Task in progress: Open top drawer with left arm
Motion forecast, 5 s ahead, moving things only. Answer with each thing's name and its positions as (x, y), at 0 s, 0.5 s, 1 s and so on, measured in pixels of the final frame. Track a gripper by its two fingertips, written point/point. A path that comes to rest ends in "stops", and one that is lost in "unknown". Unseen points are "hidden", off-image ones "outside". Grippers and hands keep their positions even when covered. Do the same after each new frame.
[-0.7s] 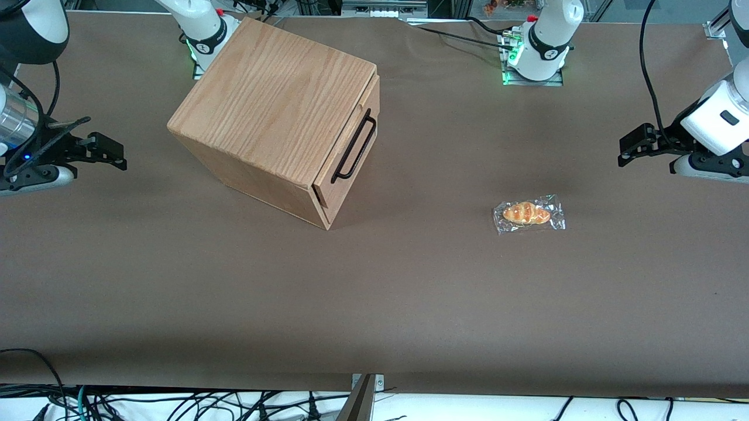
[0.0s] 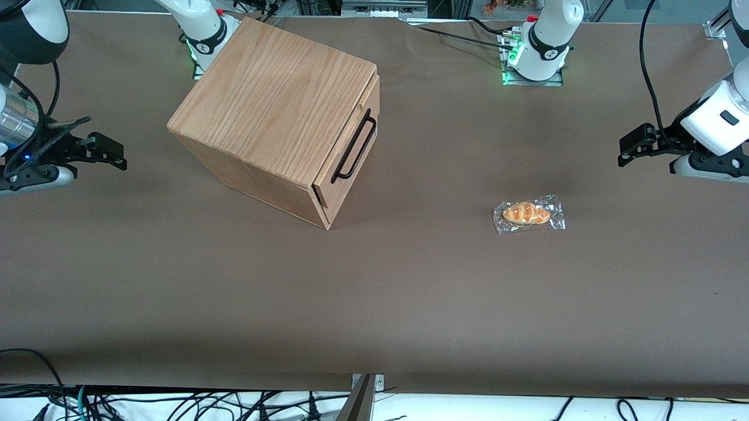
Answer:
wooden top drawer with black handle: (300, 119) (300, 119) (300, 119) (300, 119) (300, 119) (300, 119) (300, 119) (302, 120) (309, 123) (337, 134) (348, 139)
gripper: (621, 162)/(669, 168) (621, 162)/(669, 168) (621, 162)/(669, 168) (587, 168)/(632, 177) (466, 161)/(502, 173) (389, 156)/(424, 167) (357, 156)/(391, 167) (351, 158)/(384, 168) (358, 167)/(391, 176) (378, 187)/(412, 193) (389, 192)/(422, 198)

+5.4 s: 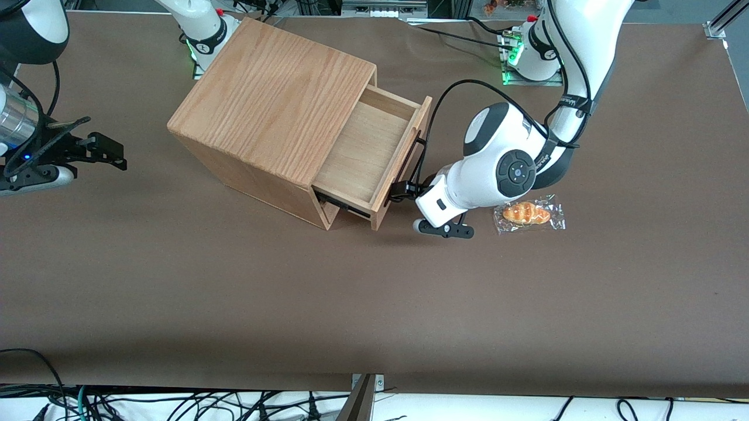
gripper: (395, 195)/(427, 200) (397, 196)/(430, 201) (403, 193)/(437, 199) (431, 206)/(465, 208) (510, 218)/(545, 215) (574, 220)/(611, 223) (610, 195)/(652, 202) (624, 150)/(673, 157) (624, 143)/(674, 150) stops

